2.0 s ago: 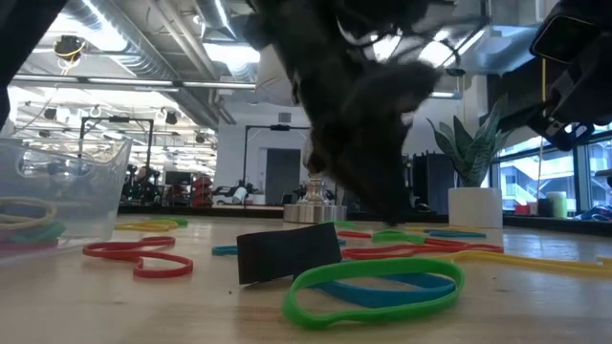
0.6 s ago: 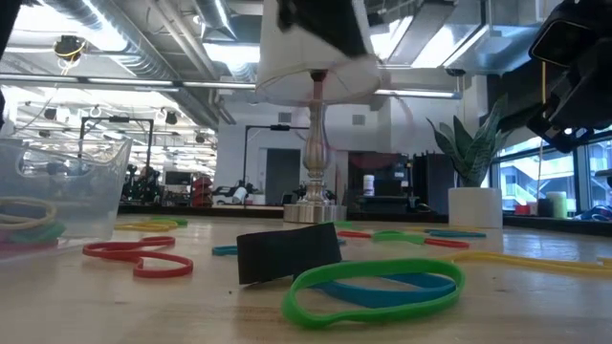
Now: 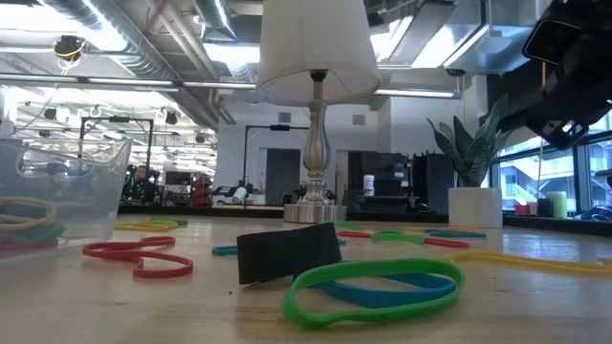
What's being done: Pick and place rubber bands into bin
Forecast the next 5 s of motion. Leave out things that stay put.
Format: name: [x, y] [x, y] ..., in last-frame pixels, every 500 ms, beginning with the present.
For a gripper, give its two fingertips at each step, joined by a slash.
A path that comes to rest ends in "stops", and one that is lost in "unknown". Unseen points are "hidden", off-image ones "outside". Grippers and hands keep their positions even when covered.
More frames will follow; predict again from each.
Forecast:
wide black band: [289, 253] [289, 253] [289, 253] [289, 253] [289, 253] [289, 253] [289, 253] [289, 253] [289, 253] [289, 253] [305, 245]
robot's left gripper: outside outside outside outside outside outside outside [126, 66]/[126, 66] [160, 24]/[160, 24] [158, 23]/[158, 23] [154, 24]/[154, 24]
robot's right gripper: [537, 113]/[536, 114] [495, 87]/[495, 88] [460, 69]/[460, 70] [423, 87]/[423, 88] [422, 84]/[422, 85] [422, 84]/[422, 85] [409, 96]/[409, 96] [438, 127]/[438, 127] [364, 145]/[364, 147] [310, 149]/[300, 159] [302, 261]/[295, 257]

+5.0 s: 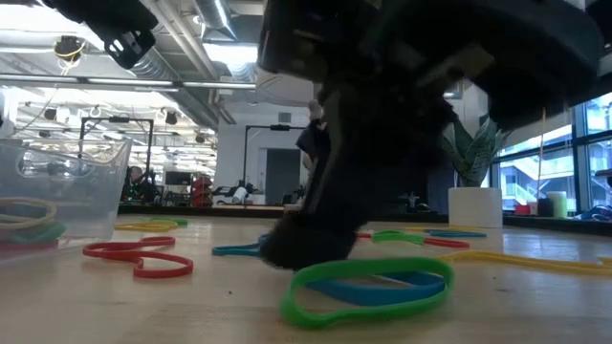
wide black band: [306, 245] [129, 14] [36, 58] [13, 203] [5, 203] stops
green rubber band: [164, 223] [164, 223] [164, 223] [164, 223] [164, 223] [164, 223] [164, 223] [164, 223] [168, 219] [169, 205] [152, 150]
robot's left gripper: [153, 24]/[153, 23] [160, 26]/[160, 25] [163, 27]/[163, 27] [163, 27]/[163, 27] [163, 28]/[163, 27] [161, 44]/[161, 44] [162, 143]/[162, 141] [158, 199]/[167, 199] [149, 226]/[154, 227] [167, 193]/[167, 193] [188, 109]/[188, 109]
robot's right gripper: [298, 257]/[293, 255] [160, 23]/[161, 24] [26, 58]/[28, 59] [1, 97]/[30, 109] [97, 101]/[98, 102] [229, 123]/[230, 124] [412, 142]/[412, 142] [452, 131]/[452, 131] [446, 125]/[446, 126] [436, 117]/[436, 118] [438, 122]/[438, 122]

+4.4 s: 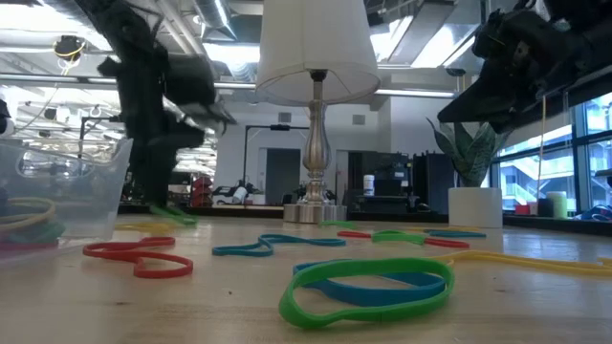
green rubber band: [172, 216] [155, 161] [139, 106] [37, 111] [5, 182] [18, 221] [21, 229] stops
robot's left gripper: [162, 207]/[162, 207] [187, 128]/[187, 128] [167, 70]/[167, 69] [25, 78]/[25, 78] outside outside outside outside [154, 45]/[154, 44] [98, 69]/[98, 69] [77, 75]/[76, 75]
robot's right gripper: [436, 118]/[436, 118] [436, 118]/[436, 119] [443, 124]/[442, 124] [450, 122]/[449, 123] [451, 122]/[450, 123] [453, 121]/[453, 122] [454, 122]/[453, 122] [419, 95]/[417, 97] [345, 136]/[343, 138] [286, 189]/[288, 190] [283, 251]/[289, 247]

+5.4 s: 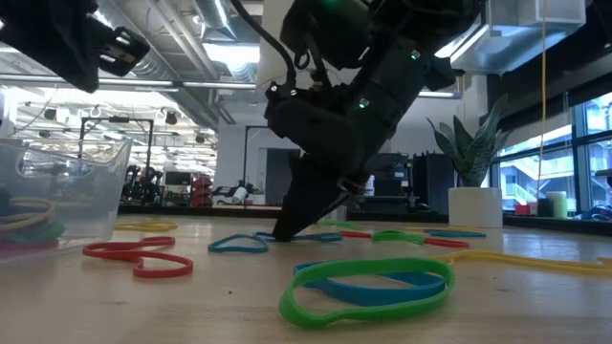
blue rubber band: [274, 242] [180, 113] [55, 53] [52, 110] [53, 211] [55, 220] stops
yellow rubber band: [144, 226] [144, 226] [144, 226] [144, 226] [144, 226] [144, 226] [144, 226] [144, 226] [144, 226] [170, 208] [207, 172]
robot's left gripper: [91, 91]/[90, 91] [110, 88]/[110, 88] [111, 88]/[111, 88] [111, 88]/[111, 88] [111, 88]/[110, 88] [111, 88]/[110, 87] [125, 102]/[125, 102] [156, 187]/[157, 184] [154, 222]/[153, 226] [180, 214]/[180, 214] [220, 156]/[220, 156]
robot's right gripper: [285, 263]/[286, 263] [174, 88]/[174, 88] [68, 7]/[68, 7] [16, 55]/[17, 56] [15, 59]/[36, 75] [68, 36]/[70, 39] [290, 94]/[290, 95] [420, 100]/[420, 100] [484, 109]/[483, 110] [492, 101]/[491, 101] [491, 99]/[491, 100]

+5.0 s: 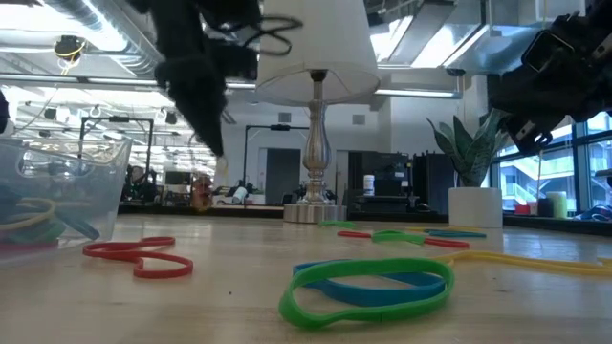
yellow rubber band: [207, 172] [204, 94] [115, 46] [55, 150] [19, 214] stops
blue rubber band: [455, 233] [455, 233] [455, 233] [455, 233] [455, 233] [455, 233] [455, 233] [455, 233] [455, 233] [455, 233] [444, 208]
robot's left gripper: [220, 156]/[220, 156] [218, 59]/[218, 58] [145, 3]/[145, 3] outside outside [29, 36]/[42, 18] [368, 75]/[369, 74] [423, 95]/[423, 95] [316, 140]/[316, 140] [270, 119]/[270, 119] [251, 110]/[251, 110]
robot's right gripper: [491, 99]/[491, 100] [494, 121]/[494, 122] [553, 139]/[553, 139] [575, 135]/[575, 136] [576, 135]/[575, 136] [583, 133]/[582, 134] [542, 119]/[541, 120] [487, 129]/[487, 129] [454, 175]/[454, 175] [457, 223]/[467, 222] [478, 247]/[484, 245]

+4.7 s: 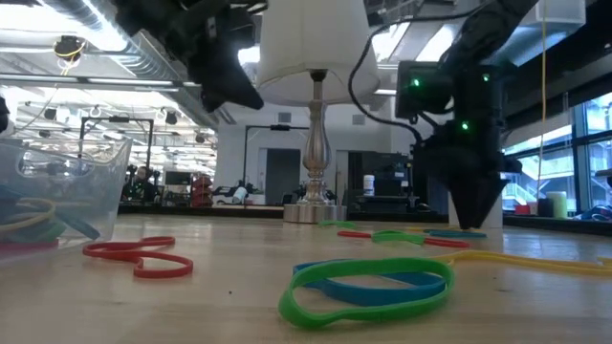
blue rubber band: [455, 233] [437, 191] [419, 149] [402, 107] [155, 42] [12, 129] [20, 200] [23, 210] stops
robot's left gripper: [261, 106]/[261, 106] [248, 106]/[248, 106] [241, 96]/[241, 96] [195, 99]/[195, 99] [164, 95]/[164, 95] [158, 94]/[158, 94] [154, 91]/[153, 91] [153, 90]/[153, 90] [203, 118]/[203, 118] [240, 132]/[228, 128] [209, 208]/[180, 200]
robot's right gripper: [465, 232]/[474, 230] [481, 243]/[482, 243] [479, 210]/[479, 210] [392, 96]/[392, 96] outside outside outside/[17, 103] [187, 31]/[189, 32] [347, 20]/[347, 22] [556, 111]/[555, 112] [582, 122]/[580, 122]

